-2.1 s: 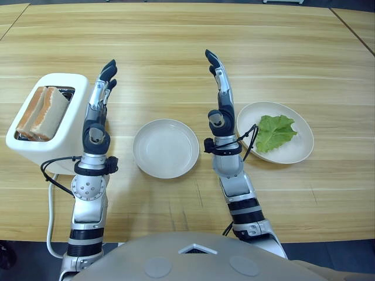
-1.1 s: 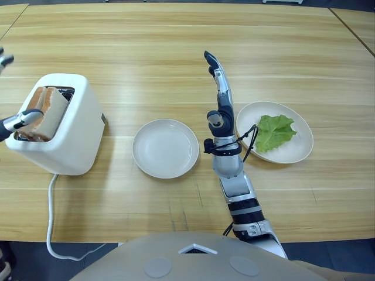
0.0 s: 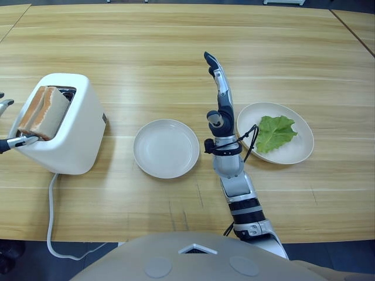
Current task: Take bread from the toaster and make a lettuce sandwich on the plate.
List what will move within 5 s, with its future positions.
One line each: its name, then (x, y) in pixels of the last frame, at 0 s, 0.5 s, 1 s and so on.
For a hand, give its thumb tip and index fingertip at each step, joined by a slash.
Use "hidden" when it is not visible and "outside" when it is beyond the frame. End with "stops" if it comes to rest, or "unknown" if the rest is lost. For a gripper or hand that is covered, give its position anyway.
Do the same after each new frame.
white bread slice: (37, 115) (37, 113) (40, 110) (45, 104) (37, 71) (90, 86) (169, 137) (167, 148) stops
white bread slice: (52, 115) (53, 115) (59, 114) (66, 114) stops
green lettuce leaf: (274, 132) (274, 132) (274, 132) (274, 132) (274, 132) (274, 132) (274, 132) (274, 132) (274, 132) (265, 129) (250, 123)
white toaster: (59, 124) (59, 124) (60, 124) (66, 124) stops
left robot hand: (38, 138)/(13, 101) (36, 134)/(11, 99) (45, 130)/(26, 97) (50, 116)/(35, 94) (28, 78)/(18, 65) (78, 87)/(71, 76) (162, 129)/(158, 117) (165, 135)/(161, 118) (157, 114)/(155, 84) (149, 103)/(149, 67) (147, 102)/(147, 65)
right robot hand: (212, 114)/(205, 53) (211, 113)/(204, 52) (210, 113)/(204, 53) (208, 114)/(202, 55) (206, 115)/(201, 57) (219, 110)/(217, 49) (233, 103)/(235, 39) (243, 95)/(256, 39) (260, 110)/(279, 77) (259, 123)/(273, 102) (248, 119)/(255, 101)

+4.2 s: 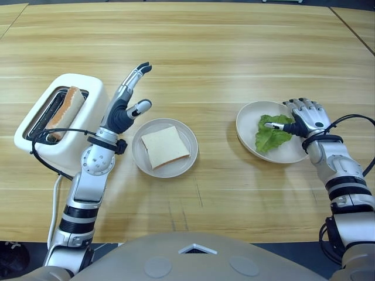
green lettuce leaf: (274, 132) (259, 126) (245, 121) (230, 115) (201, 128) (172, 140) (164, 144) stops
large cream plate: (275, 132) (278, 132) (281, 131) (284, 131) stops
left robot hand: (150, 103)/(151, 67) (148, 103)/(149, 66) (146, 102)/(147, 65) (144, 102)/(145, 64) (141, 99)/(141, 62) (138, 96)/(138, 61) (137, 95)/(134, 47) (126, 100)/(119, 48) (101, 113)/(87, 76) (77, 126)/(55, 104) (65, 115)/(57, 100)
right robot hand: (265, 125)/(284, 103) (255, 121)/(266, 102) (244, 118)/(248, 101) (234, 114)/(231, 100) (204, 128)/(201, 114) (175, 142)/(171, 129) (168, 150)/(156, 128) (168, 152)/(151, 123) (171, 149)/(156, 118) (174, 145)/(161, 114) (174, 145)/(161, 114)

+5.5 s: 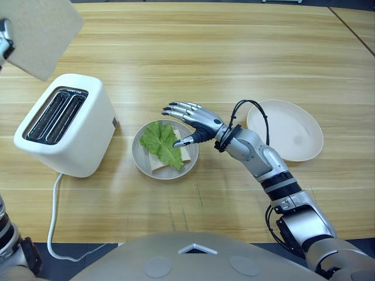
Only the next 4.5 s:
white bread slice: (167, 148) (167, 148) (167, 148) (167, 148) (167, 148) (167, 148) (170, 142) (167, 121) (165, 107) (165, 107)
white bread slice: (36, 30) (141, 99) (166, 139) (167, 150) (168, 152) (168, 152) (171, 145) (168, 122) (165, 108) (165, 107)
green lettuce leaf: (162, 144) (162, 144) (162, 144) (161, 144) (161, 143) (161, 143) (163, 137) (161, 116) (158, 102) (158, 101)
small round gray plate: (166, 149) (166, 149) (166, 149) (166, 149) (166, 149) (166, 149) (167, 143) (165, 121) (162, 107) (162, 106)
left robot hand: (6, 21)/(3, 15) (125, 91)/(120, 79) (156, 131)/(153, 119) (158, 122)/(159, 107) (171, 145)/(186, 114) (147, 215)/(149, 212) (154, 186)/(156, 182) (155, 151)/(156, 147) (160, 140)/(160, 129) (128, 148)/(144, 95)
right robot hand: (173, 145)/(162, 114) (202, 137)/(196, 110) (212, 133)/(209, 106) (208, 134)/(205, 107) (203, 138)/(195, 109) (211, 179)/(206, 176) (194, 183)/(190, 180) (178, 160)/(177, 157) (172, 148)/(171, 142) (204, 141)/(191, 103)

